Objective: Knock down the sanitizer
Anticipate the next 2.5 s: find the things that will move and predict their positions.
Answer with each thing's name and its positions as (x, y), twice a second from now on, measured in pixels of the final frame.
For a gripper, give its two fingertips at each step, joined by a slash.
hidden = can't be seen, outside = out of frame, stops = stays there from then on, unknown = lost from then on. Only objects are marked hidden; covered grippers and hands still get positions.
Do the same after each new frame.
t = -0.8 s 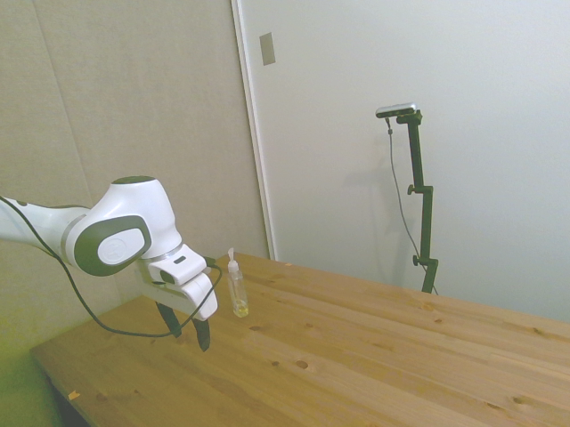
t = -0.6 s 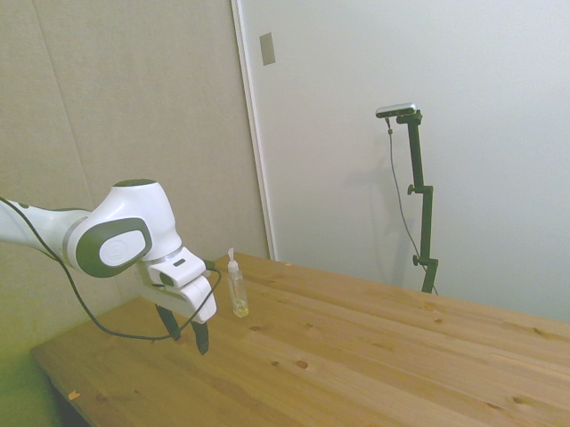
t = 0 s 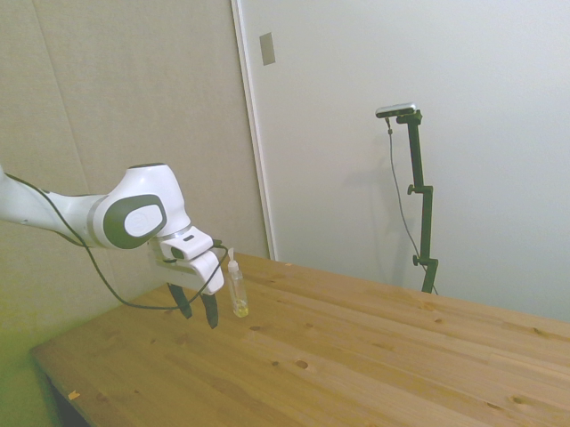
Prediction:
clear sanitizer pump bottle: (238, 287) (238, 287) (238, 287) (238, 287) (243, 285) (249, 282)
robot gripper: (189, 318)/(214, 328) (198, 302)/(220, 308) (203, 302)/(218, 305) (211, 301)/(219, 302) (226, 297)/(229, 297) (238, 293)/(241, 294)

